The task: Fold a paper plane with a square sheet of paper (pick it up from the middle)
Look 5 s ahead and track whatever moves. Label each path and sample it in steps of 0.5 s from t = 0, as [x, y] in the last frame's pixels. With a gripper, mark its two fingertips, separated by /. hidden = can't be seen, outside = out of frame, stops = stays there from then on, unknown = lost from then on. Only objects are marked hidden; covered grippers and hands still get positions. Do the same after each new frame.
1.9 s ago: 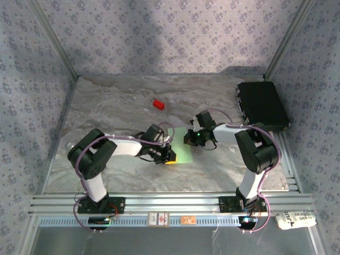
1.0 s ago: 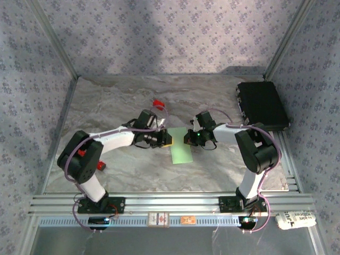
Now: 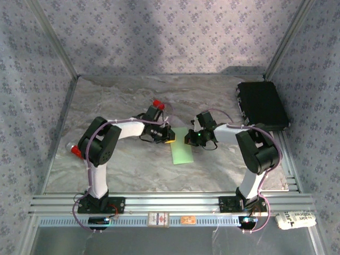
robot's left gripper: [174, 140]/[175, 140] [176, 129]/[177, 128] [175, 134]/[176, 133] [175, 134]/[175, 133] [175, 134]/[175, 133] [175, 134]/[175, 133] [175, 134]/[176, 133] [175, 134]/[176, 133] [175, 134]/[176, 133] [170, 126]/[177, 124] [164, 132]/[171, 130]
robot's right gripper: [185, 142]/[185, 142] [193, 143]/[194, 144] [193, 153]/[195, 154] [190, 155]/[195, 157] [189, 155]/[194, 158] [188, 155]/[192, 157] [184, 148]/[189, 151] [184, 144]/[188, 147] [186, 145]/[187, 146] [186, 143]/[186, 143] [187, 140]/[189, 142]

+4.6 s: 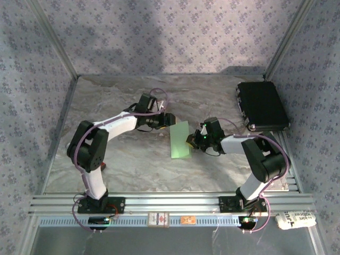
light green paper: [180, 140] [181, 139] [182, 139] [183, 139] [182, 139] [182, 139] [183, 140] [185, 144] [187, 147] stops
robot's left gripper: [169, 125]/[176, 123] [165, 135]/[172, 133] [176, 150]/[185, 157] [179, 148]/[188, 160] [180, 145]/[187, 158] [182, 148]/[185, 153] [182, 150]/[182, 150] [188, 152]/[188, 152] [190, 153]/[190, 153] [187, 154]/[187, 154] [186, 154]/[188, 154]
robot's right gripper: [186, 141]/[186, 141] [187, 140]/[189, 141] [186, 137]/[188, 139] [186, 137]/[188, 139] [186, 137]/[187, 139] [186, 137]/[187, 139] [191, 136]/[193, 139] [201, 138]/[205, 141] [200, 147]/[202, 148] [195, 152]/[195, 153] [192, 153]/[192, 153]

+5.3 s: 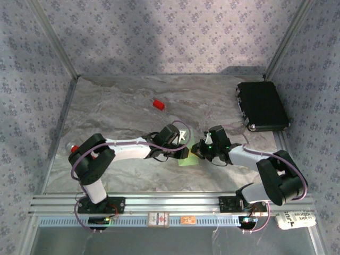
robot's left gripper: [186, 154]/[188, 154] [186, 154]/[188, 155] [187, 154]/[187, 154] [184, 152]/[184, 152] [181, 152]/[181, 152] [181, 150]/[181, 150] stops

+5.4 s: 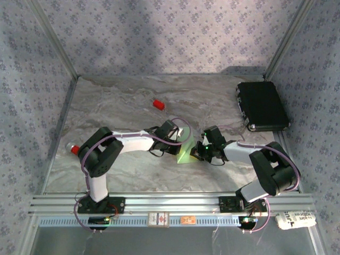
robot's right gripper: [191, 155]/[191, 155] [192, 149]/[192, 149] [186, 146]/[186, 146] [184, 146]/[184, 146] [185, 150]/[186, 150] [187, 144]/[187, 145] [190, 143]/[190, 143] [195, 143]/[195, 143] [190, 142]/[190, 142] [191, 141]/[191, 141] [184, 148]/[184, 148]

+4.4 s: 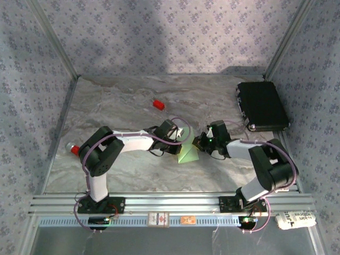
robot's left gripper: [179, 150]/[179, 150] [179, 150]/[179, 150] [179, 150]/[179, 150] [179, 150]/[179, 150] [178, 149]/[181, 150] [178, 145]/[178, 145] [186, 152]/[186, 152] [187, 157]/[187, 157] [185, 158]/[185, 158] [184, 159]/[184, 159] [180, 163]/[180, 163]
robot's right gripper: [192, 143]/[192, 143] [185, 147]/[185, 147] [184, 151]/[184, 151] [187, 146]/[187, 146] stops

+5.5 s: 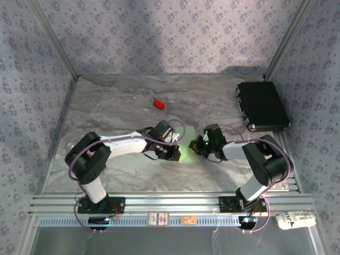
robot's left gripper: [179, 160]/[179, 160] [185, 156]/[185, 156] [185, 157]/[185, 157] [184, 157]/[184, 157] [183, 156]/[183, 156] [182, 156]/[182, 156] [183, 154]/[184, 153] [185, 153]/[186, 152] [183, 154]/[185, 154] [178, 161]/[179, 161] [181, 155]/[181, 155]

